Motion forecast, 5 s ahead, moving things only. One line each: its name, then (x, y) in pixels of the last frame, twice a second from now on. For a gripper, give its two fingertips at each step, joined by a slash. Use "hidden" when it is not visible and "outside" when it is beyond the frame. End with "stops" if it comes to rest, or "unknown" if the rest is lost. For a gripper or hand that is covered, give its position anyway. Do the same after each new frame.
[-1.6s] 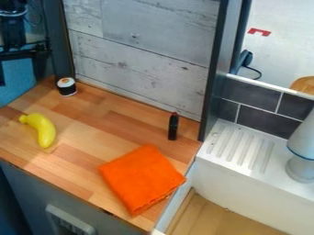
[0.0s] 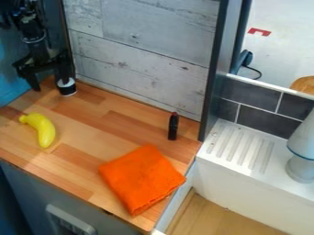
toy sushi roll: (67, 87) (68, 86) (71, 86) (71, 86) (68, 89) (67, 84) (65, 73) (73, 91) (74, 119) (74, 148) (71, 158)
black robot gripper: (38, 91)/(66, 83) (43, 93)/(70, 85) (51, 85)/(76, 78) (56, 90)/(80, 82) (58, 102)/(81, 94) (60, 96)/(78, 91) (58, 86)/(78, 80) (64, 106)/(87, 100) (63, 133)/(88, 128) (61, 162)/(87, 158) (56, 171)/(88, 168)

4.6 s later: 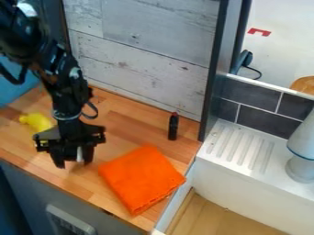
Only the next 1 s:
toy sushi roll: (74, 154) (71, 159) (69, 162)
black robot gripper: (61, 168)/(87, 164) (55, 172)/(88, 168) (52, 174)/(88, 171)

